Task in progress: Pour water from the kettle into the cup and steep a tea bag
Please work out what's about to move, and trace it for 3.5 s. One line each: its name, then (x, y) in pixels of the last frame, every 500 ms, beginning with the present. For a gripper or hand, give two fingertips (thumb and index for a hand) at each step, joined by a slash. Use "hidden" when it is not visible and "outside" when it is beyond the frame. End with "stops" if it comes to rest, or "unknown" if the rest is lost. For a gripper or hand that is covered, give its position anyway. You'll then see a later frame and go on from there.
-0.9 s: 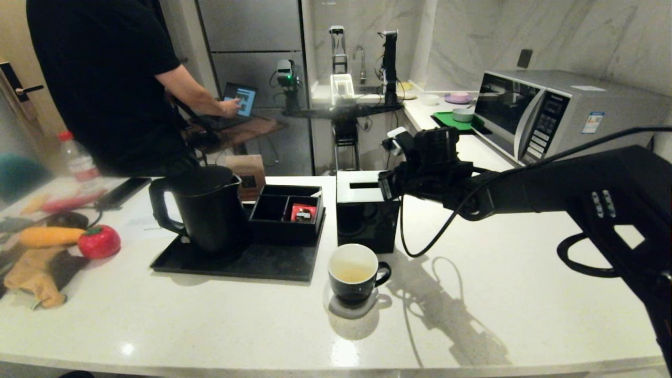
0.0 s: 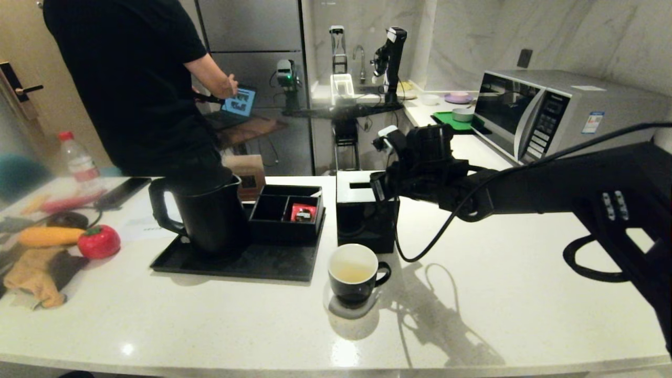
human hand on the right: (232, 77)/(236, 84) (243, 73)/(247, 78) (251, 69)/(254, 72) (255, 65)/(262, 75) (256, 62)/(264, 71) (258, 65)/(265, 73) (261, 69)/(266, 75) (262, 71)/(267, 77)
robot's right gripper: (372, 174)/(373, 174) (376, 168)/(376, 167) (409, 163)/(410, 163) (510, 178)/(511, 178) (628, 221)/(630, 222) outside outside outside

